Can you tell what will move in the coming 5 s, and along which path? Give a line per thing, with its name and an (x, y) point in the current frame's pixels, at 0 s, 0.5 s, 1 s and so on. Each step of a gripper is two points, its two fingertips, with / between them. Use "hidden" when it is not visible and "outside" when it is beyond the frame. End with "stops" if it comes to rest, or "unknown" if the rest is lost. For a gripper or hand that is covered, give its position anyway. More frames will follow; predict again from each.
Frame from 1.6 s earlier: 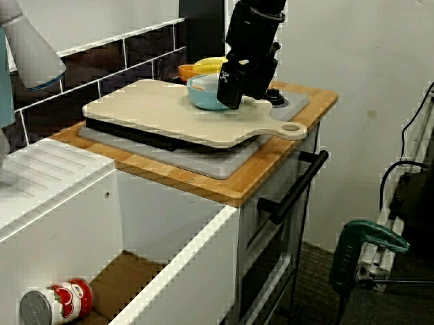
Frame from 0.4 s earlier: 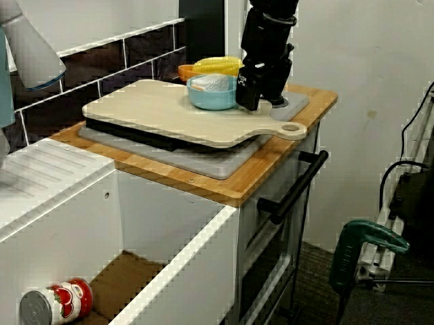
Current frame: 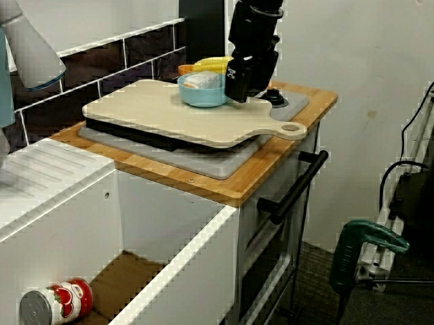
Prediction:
light blue bowl: (204, 89) (194, 88) (183, 86) (172, 85) (166, 84) (161, 84) stops
white and orange toy chicken piece: (203, 84) (193, 82) (182, 81) (171, 79) (165, 79) (160, 79) stops
black robot gripper: (239, 102)/(256, 95) (225, 101)/(242, 92) (210, 101)/(228, 90) (195, 101)/(214, 87) (188, 100)/(208, 85) (183, 99)/(203, 84) (177, 96)/(196, 80) (169, 90)/(187, 72) (163, 87)/(179, 68) (158, 89)/(173, 70) (153, 91)/(167, 72)

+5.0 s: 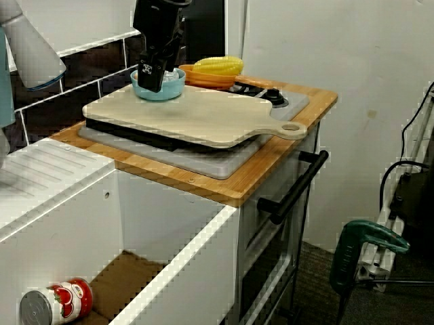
light blue bowl: (158, 84) (158, 84) (159, 84) (160, 85) (160, 80) (158, 67) (155, 53) (153, 41) (152, 30) (151, 19) (155, 20)
white and orange toy chicken piece: (157, 79) (157, 79) (158, 79) (161, 80) (162, 75) (160, 62) (157, 49) (155, 37) (154, 25) (153, 14) (157, 15)
black robot gripper: (153, 91)/(167, 72) (151, 105)/(166, 82) (151, 112)/(164, 91) (152, 109)/(160, 96) (151, 103)/(156, 95) (147, 90)/(152, 83) (143, 77)/(148, 71) (140, 65)/(145, 60) (138, 54)/(143, 48) (137, 42)/(142, 37) (140, 43)/(145, 38)

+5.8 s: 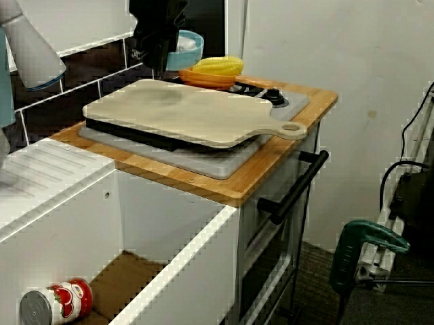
light blue bowl: (175, 50) (185, 61) (196, 73) (203, 78) (209, 79) (214, 93) (217, 103) stops
white and orange toy chicken piece: (176, 46) (186, 57) (196, 68) (203, 73) (209, 73) (214, 88) (217, 96) stops
black robot gripper: (157, 72)/(163, 68) (166, 82)/(173, 78) (175, 92)/(183, 87) (182, 96)/(190, 92) (188, 96)/(195, 92) (191, 105)/(200, 100) (189, 111)/(204, 102) (181, 111)/(207, 96) (182, 104)/(210, 87) (184, 95)/(213, 78) (187, 90)/(217, 73)

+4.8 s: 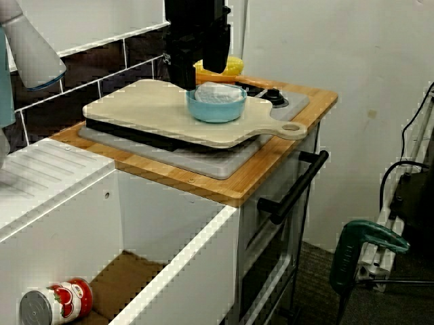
black robot gripper: (185, 89)/(215, 72) (191, 90)/(220, 74) (196, 92)/(225, 75) (197, 92)/(224, 75) (196, 94)/(222, 76) (197, 97)/(222, 80) (198, 101)/(222, 84) (200, 104)/(222, 87) (202, 106)/(223, 91) (204, 109)/(224, 94) (203, 110)/(223, 95)

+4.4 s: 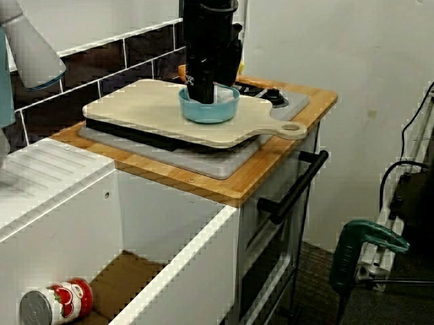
white and orange toy chicken piece: (212, 97) (211, 98) (211, 98) (211, 99) (211, 99) (210, 87) (207, 73) (197, 58) (183, 45) (175, 63) (167, 81)
black robot gripper: (204, 108)/(224, 93) (203, 110)/(223, 95) (203, 111)/(223, 96) (204, 111)/(222, 97) (205, 112)/(221, 98) (203, 96)/(220, 83) (199, 80)/(217, 67) (189, 65)/(207, 52) (175, 51)/(193, 39) (167, 69)/(185, 56) (159, 86)/(177, 74)

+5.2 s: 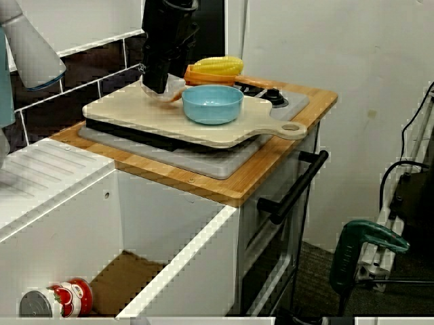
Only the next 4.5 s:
black robot gripper: (156, 93)/(174, 81) (155, 95)/(173, 82) (155, 96)/(174, 82) (156, 97)/(178, 81) (158, 99)/(182, 81) (164, 93)/(190, 74) (169, 88)/(197, 70) (172, 90)/(202, 72) (172, 100)/(203, 83) (173, 110)/(204, 94)

